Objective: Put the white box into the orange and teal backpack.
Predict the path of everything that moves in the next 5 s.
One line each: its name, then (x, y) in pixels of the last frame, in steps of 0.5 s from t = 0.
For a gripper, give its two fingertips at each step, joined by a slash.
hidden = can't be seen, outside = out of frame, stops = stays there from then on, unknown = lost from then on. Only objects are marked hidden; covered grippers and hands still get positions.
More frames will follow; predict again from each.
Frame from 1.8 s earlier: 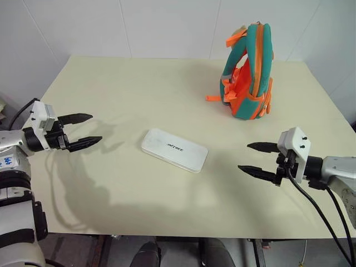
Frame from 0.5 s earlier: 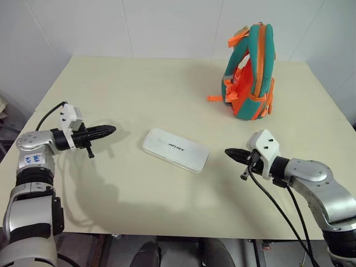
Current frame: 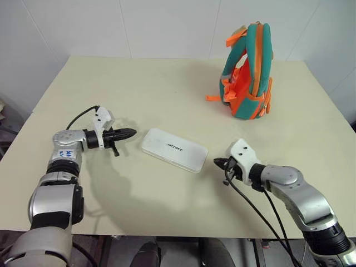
white box: (175, 150) (174, 150) (174, 153) (175, 162) (177, 169) (179, 173) stops
left gripper: (136, 131)/(137, 132) (142, 134)/(142, 136) (143, 143)/(143, 145) (142, 155)/(142, 158) (142, 166)/(142, 168) (142, 172)/(142, 174) (140, 170)/(141, 173) (133, 153)/(139, 159) (126, 136)/(137, 144) (126, 135)/(136, 140) (134, 154)/(140, 153)
right gripper: (214, 160)/(214, 161) (207, 160)/(206, 162) (206, 161)/(206, 163) (210, 168)/(209, 170) (213, 172)/(212, 174) (215, 173)/(214, 175) (217, 175)/(216, 179) (227, 166)/(222, 176) (236, 158)/(228, 173) (237, 154)/(228, 173) (230, 154)/(221, 173)

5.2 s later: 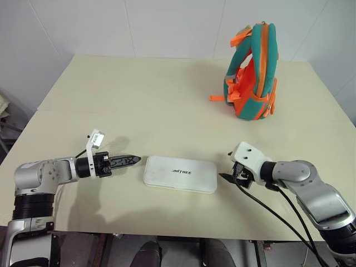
white box: (180, 174) (179, 174) (179, 174) (179, 173) (179, 172) (181, 170) (172, 157) (164, 131) (165, 133) (165, 134) (162, 136)
orange and teal backpack: (249, 76) (249, 76) (249, 76) (249, 76) (249, 76) (249, 76) (249, 76) (249, 76) (245, 73) (243, 72) (242, 73)
tan plush zipper charm: (240, 34) (240, 34) (240, 34) (240, 34) (240, 34) (240, 34) (240, 34) (240, 34) (236, 34) (234, 34) (230, 35)
left gripper: (137, 161)/(141, 159) (147, 167)/(151, 164) (153, 172)/(157, 168) (157, 172)/(160, 169) (159, 170)/(161, 167) (159, 169)/(162, 166) (151, 159)/(154, 156) (143, 139)/(145, 134) (143, 140)/(146, 136) (143, 141)/(146, 137) (141, 143)/(143, 139)
right gripper: (228, 154)/(219, 174) (226, 155)/(217, 175) (223, 155)/(215, 175) (222, 155)/(215, 175) (222, 155)/(216, 175) (224, 154)/(218, 174) (233, 136)/(218, 154) (260, 96)/(244, 103) (266, 88)/(244, 93) (263, 81)/(243, 84) (260, 79)/(247, 82)

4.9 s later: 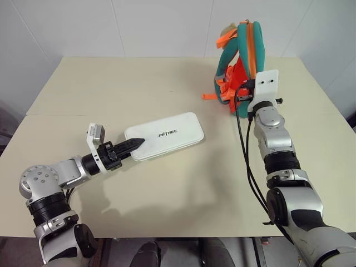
white box: (164, 136) (152, 133) (145, 130) (146, 127) (149, 126) (150, 127) (150, 127) (148, 119) (148, 120) (144, 122) (140, 125)
orange and teal backpack: (241, 73) (243, 75) (240, 89) (247, 106) (250, 116) (251, 121) (251, 122) (251, 122) (251, 121) (251, 120) (250, 118)
tan plush zipper charm: (230, 34) (229, 37) (215, 53) (215, 66) (216, 77) (219, 81) (220, 82) (220, 82) (220, 81) (221, 80) (221, 78)
left gripper: (143, 144)/(145, 140) (133, 141)/(135, 136) (128, 137)/(130, 133) (129, 133)/(131, 129) (131, 130)/(133, 126) (132, 132)/(134, 128) (130, 133)/(131, 128) (125, 129)/(126, 124) (125, 130)/(126, 125) (121, 133)/(122, 128) (117, 136)/(118, 131)
right gripper: (259, 79)/(246, 81) (264, 81)/(251, 83) (268, 99)/(255, 101) (277, 121)/(263, 123) (282, 133)/(267, 136) (285, 137)/(261, 149) (288, 143)/(264, 161) (281, 164)/(264, 186) (251, 168)/(237, 193) (241, 141)/(221, 157) (231, 114)/(206, 121)

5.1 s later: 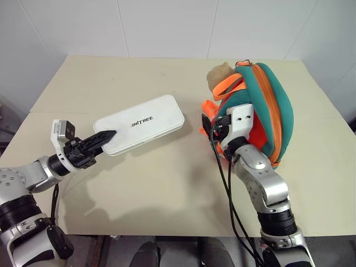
white box: (139, 125) (132, 121) (123, 115) (119, 111) (117, 111) (118, 110) (117, 114) (123, 123) (138, 130) (156, 130) (178, 129)
orange and teal backpack: (250, 117) (246, 117) (243, 118) (236, 126) (230, 138) (227, 138) (225, 145) (226, 144) stops
tan plush zipper charm: (221, 78) (209, 86) (196, 97) (179, 121) (181, 142) (184, 142) (184, 150) (184, 148) (183, 145) (176, 144) (173, 144)
left gripper: (116, 137)/(117, 132) (109, 132)/(110, 127) (102, 127)/(102, 122) (98, 122)/(98, 117) (94, 122)/(95, 117) (94, 121)/(94, 116) (92, 122)/(91, 121) (97, 127)/(98, 131) (110, 126)/(111, 136) (129, 122)/(130, 135) (152, 119)/(154, 133)
right gripper: (229, 108)/(202, 113) (215, 116)/(195, 120) (199, 125)/(187, 129) (188, 151)/(184, 155) (206, 173)/(203, 178) (214, 169)/(212, 174) (217, 178)/(215, 184) (216, 176)/(214, 182) (213, 173)/(211, 180) (210, 173)/(207, 179) (206, 172)/(203, 178)

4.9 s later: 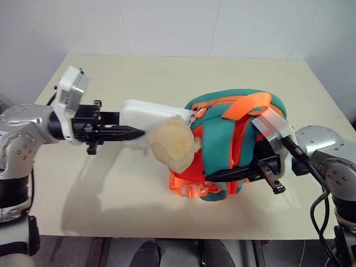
white box: (171, 129) (204, 130) (214, 136) hidden hidden hidden hidden hidden hidden hidden hidden
orange and teal backpack: (228, 142) (226, 143) (225, 144) (222, 142) (217, 142) (206, 145) (201, 144) (199, 145) stops
tan plush zipper charm: (173, 144) (172, 144) (170, 147) (168, 152) (169, 149) (172, 156) (168, 157) (159, 159) (159, 161) (160, 160) (159, 154)
left gripper: (144, 119)/(146, 132) (185, 120)/(185, 134) (201, 127)/(200, 141) (208, 141)/(204, 152) (197, 127)/(194, 151) (171, 128)/(169, 158) (150, 106)/(150, 135) (150, 94)/(149, 124) (153, 120)/(159, 153) (154, 142)/(165, 173) (155, 142)/(162, 160)
right gripper: (207, 172)/(204, 178) (202, 173)/(200, 179) (199, 172)/(196, 179) (196, 170)/(194, 176) (196, 169)/(193, 175) (193, 171)/(191, 177) (191, 171)/(188, 177) (189, 171)/(186, 176) (188, 171)/(185, 176) (188, 171)/(185, 176) (186, 168)/(183, 173)

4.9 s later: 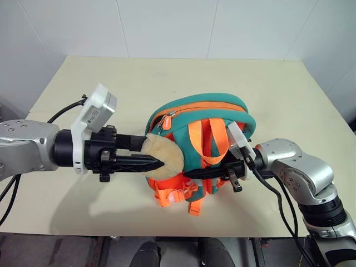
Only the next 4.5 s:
orange and teal backpack: (199, 145) (195, 141) (193, 137) (190, 136) (187, 137) (184, 138) (183, 139) (185, 139) (197, 136) (200, 139)
tan plush zipper charm: (161, 157) (151, 141) (147, 126) (132, 121) (115, 132) (111, 156) (117, 169) (124, 169) (132, 151) (136, 156)
left gripper: (157, 145)/(165, 164) (146, 129)/(151, 143) (141, 115)/(145, 126) (126, 109)/(129, 122) (111, 121)/(113, 134) (110, 145)/(109, 157) (118, 158)/(117, 169) (127, 159)/(126, 170) (131, 137)/(136, 155) (113, 125)/(121, 145)
right gripper: (186, 170)/(184, 175) (183, 163)/(180, 168) (181, 153)/(178, 157) (180, 149)/(177, 153) (180, 150)/(178, 154) (181, 151)/(178, 154) (181, 152)/(178, 155) (182, 153)/(179, 156) (188, 164)/(185, 170) (214, 146)/(211, 173)

